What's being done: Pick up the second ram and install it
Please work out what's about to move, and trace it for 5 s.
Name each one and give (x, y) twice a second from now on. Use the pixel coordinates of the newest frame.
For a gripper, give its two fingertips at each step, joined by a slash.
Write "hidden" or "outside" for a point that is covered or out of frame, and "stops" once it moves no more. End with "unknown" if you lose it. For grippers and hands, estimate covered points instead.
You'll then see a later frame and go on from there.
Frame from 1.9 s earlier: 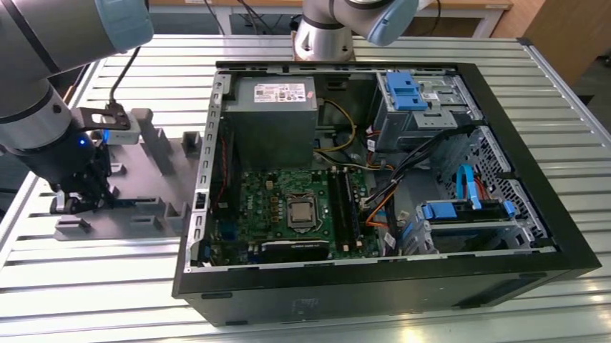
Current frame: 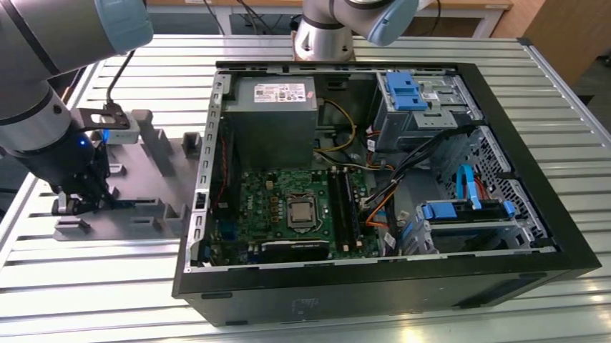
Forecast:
RAM stick: (110, 205) (110, 205) (109, 204) (109, 204) (108, 203) (107, 202) (106, 200) (104, 198) (103, 196) stops
gripper: (111, 206)/(110, 209) (111, 207)/(110, 209) (111, 207)/(110, 209) (111, 207)/(110, 209) (110, 206)/(109, 208) (109, 204)/(108, 207) (107, 203)/(106, 205) (105, 200)/(104, 203) (103, 198)/(102, 200) stops

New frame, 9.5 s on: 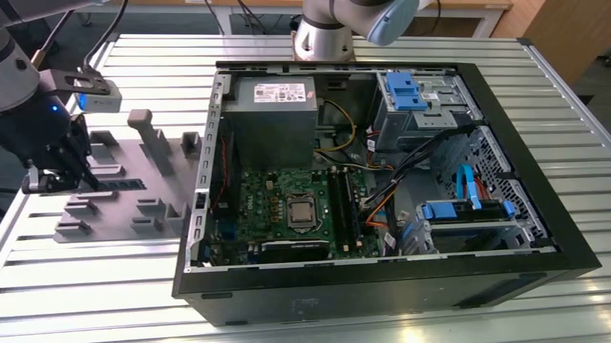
RAM stick: (95, 186) (94, 185) (94, 185) (94, 185) (92, 183) (92, 182) (91, 180) (90, 179) (88, 178) stops
gripper: (93, 189)/(93, 191) (93, 188)/(92, 190) (92, 187)/(91, 190) (92, 187)/(91, 190) (91, 186)/(90, 188) (90, 185)/(89, 187) (89, 183)/(88, 186) (87, 182)/(86, 185) (86, 181)/(85, 183) stops

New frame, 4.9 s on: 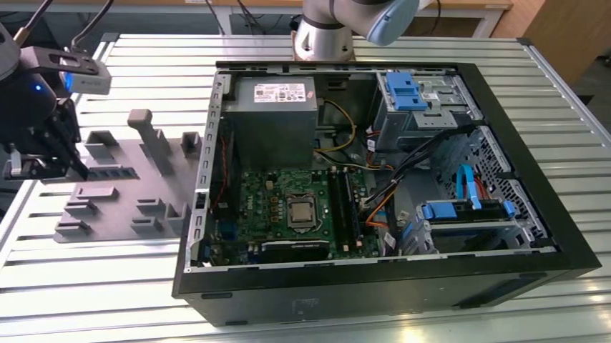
RAM stick: (86, 175) (85, 174) (84, 172) (82, 171) (81, 169) (79, 167) (78, 165) (77, 164) stops
gripper: (84, 178)/(83, 181) (82, 177)/(81, 179) (81, 175)/(80, 178) (79, 174)/(78, 176) (77, 172)/(76, 174) (76, 170)/(75, 173) (74, 168)/(73, 171) (73, 167)/(71, 169) stops

